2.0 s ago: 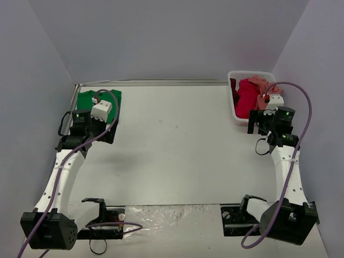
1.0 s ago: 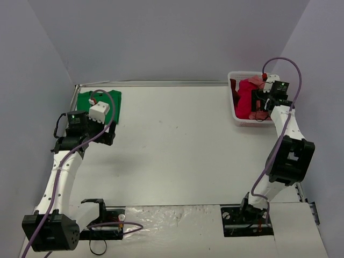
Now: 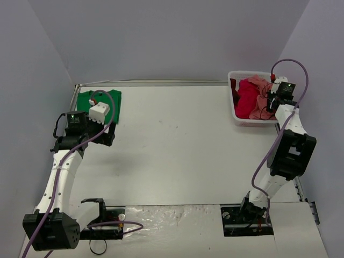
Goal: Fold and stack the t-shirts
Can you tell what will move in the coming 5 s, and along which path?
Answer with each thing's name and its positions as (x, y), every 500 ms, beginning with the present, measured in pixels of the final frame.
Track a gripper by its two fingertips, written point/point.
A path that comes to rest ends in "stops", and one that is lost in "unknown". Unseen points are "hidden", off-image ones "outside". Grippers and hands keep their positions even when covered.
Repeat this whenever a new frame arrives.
salmon pink t-shirt: (266, 98) (247, 95) (207, 122) (193, 139) (170, 156) (165, 161) (165, 161) (165, 161) (165, 161) (166, 160) (179, 150)
robot's left gripper: (95, 130)/(114, 136) (95, 129)/(114, 136) (93, 129)/(113, 135) (92, 130)/(111, 136) (87, 131)/(107, 136) (94, 133)/(112, 139) (114, 141)/(127, 151) (115, 142)/(127, 152) (115, 143)/(127, 154) (116, 145)/(128, 155) (118, 146)/(130, 157)
robot's right gripper: (270, 107)/(272, 107) (256, 80)/(258, 80) (222, 105)/(223, 104) (197, 126)/(197, 124) (156, 145)/(155, 129) (181, 139)/(184, 125) (185, 142)/(190, 130) (185, 140)/(188, 134) (186, 145)/(189, 138) (188, 141)/(188, 140) (212, 112)/(213, 111)

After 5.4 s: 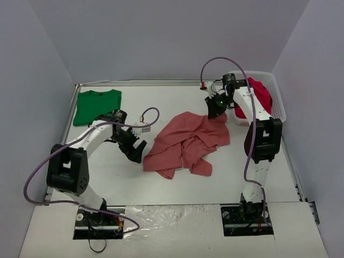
salmon pink t-shirt: (188, 143) (187, 142) (186, 141) (183, 137) (177, 126) (175, 136) (176, 145) (176, 151) stops
white plastic laundry basket: (256, 98) (256, 98) (256, 98) (256, 98) (256, 98) (256, 98) (257, 98) (261, 98) stops
crimson red t-shirt: (253, 99) (253, 99) (253, 99) (253, 99) (253, 99) (253, 99) (254, 99) (258, 100) (262, 100) stops
robot's left gripper: (132, 152)/(141, 162) (142, 159)/(149, 168) (147, 166)/(147, 166) (125, 120)/(126, 121) (106, 107)/(108, 108) (89, 111)/(91, 112) (98, 93)/(99, 94) (114, 101)/(126, 113) (103, 107)/(119, 121) (126, 153)/(130, 173) (126, 154)/(132, 172)
robot's right gripper: (209, 118)/(209, 118) (210, 125)/(211, 124) (211, 125)/(212, 124) (220, 103)/(221, 102) (230, 93)/(231, 92) (239, 111)/(240, 110) (233, 85)/(234, 84) (210, 111)/(221, 105) (218, 115)/(231, 107) (222, 143)/(235, 133) (219, 140)/(220, 138)

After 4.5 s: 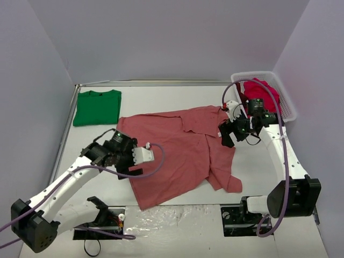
salmon pink t-shirt: (175, 152) (176, 152) (178, 150) (180, 146) (180, 138) (180, 133) stops
robot's left gripper: (126, 153)/(130, 173) (126, 154)/(132, 171) (124, 142)/(133, 157) (119, 135)/(129, 150) (122, 118)/(133, 131) (113, 109)/(126, 123) (110, 149)/(117, 168) (119, 152)/(125, 170) (125, 152)/(127, 159) (122, 150)/(123, 151) (118, 150)/(118, 151)
robot's right gripper: (222, 143)/(235, 133) (219, 140)/(220, 138) (210, 134)/(211, 134) (209, 134)/(210, 133) (211, 123)/(212, 122) (211, 118)/(215, 115) (217, 127)/(223, 122) (223, 135)/(230, 131) (224, 135)/(231, 131) (225, 142)/(232, 137) (230, 166)/(236, 158)

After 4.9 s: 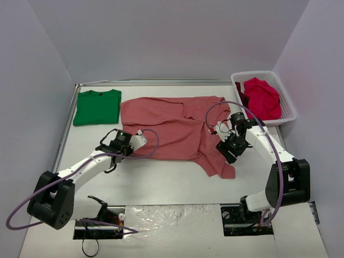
robot's right gripper: (229, 163)/(236, 155) (228, 170)/(233, 162) (222, 178)/(225, 168) (220, 176)/(221, 173) (211, 162)/(212, 161) (223, 162)/(228, 160) (225, 162)/(228, 156) (231, 175)/(234, 169) (226, 176)/(227, 174) (223, 170)/(224, 169) (221, 139)/(221, 139)

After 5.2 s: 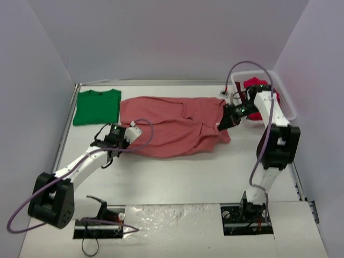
salmon pink t-shirt: (174, 126) (174, 125) (173, 125) (171, 125) (171, 125) (171, 125) (171, 125) (171, 123) (172, 131) (178, 131) (182, 111)
robot's left gripper: (115, 147)/(116, 148) (115, 149)/(116, 150) (114, 148)/(114, 149) (109, 147)/(110, 148) (109, 147)/(109, 148) (109, 148)/(110, 149) (109, 149)/(110, 149) (110, 135)/(111, 136) (105, 133)/(106, 135) (118, 100)/(119, 101) (114, 64)/(115, 65)
robot's right gripper: (218, 131)/(218, 130) (225, 130)/(228, 132) (220, 136)/(226, 128) (225, 128)/(228, 122) (212, 134)/(214, 127) (213, 140)/(215, 130) (210, 130)/(211, 129) (217, 116)/(217, 115) (227, 128)/(227, 127) (223, 79)/(224, 78) (232, 48)/(234, 47)

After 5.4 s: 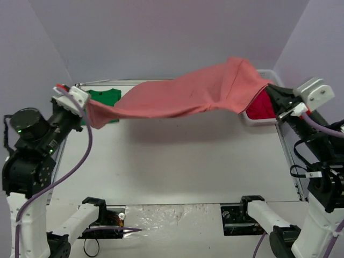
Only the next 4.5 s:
salmon pink t-shirt: (185, 94) (181, 122) (180, 120) (178, 98) (181, 114) (183, 130) (184, 138) (184, 137) (184, 136) (177, 135)
robot's left gripper: (89, 99)/(90, 100) (101, 108)/(102, 109) (121, 99)/(122, 100) (104, 52)/(105, 53) (99, 125)/(108, 136) (99, 117)/(114, 137) (120, 120)/(133, 128) (121, 116)/(133, 123) (117, 115)/(131, 123) (115, 118)/(129, 125)
robot's right gripper: (263, 85)/(265, 83) (255, 92)/(257, 90) (231, 81)/(232, 80) (251, 38)/(252, 37) (253, 123)/(262, 115) (246, 105)/(250, 101) (219, 117)/(220, 116) (211, 113)/(212, 113) (208, 110)/(209, 110) (196, 105)/(197, 104)

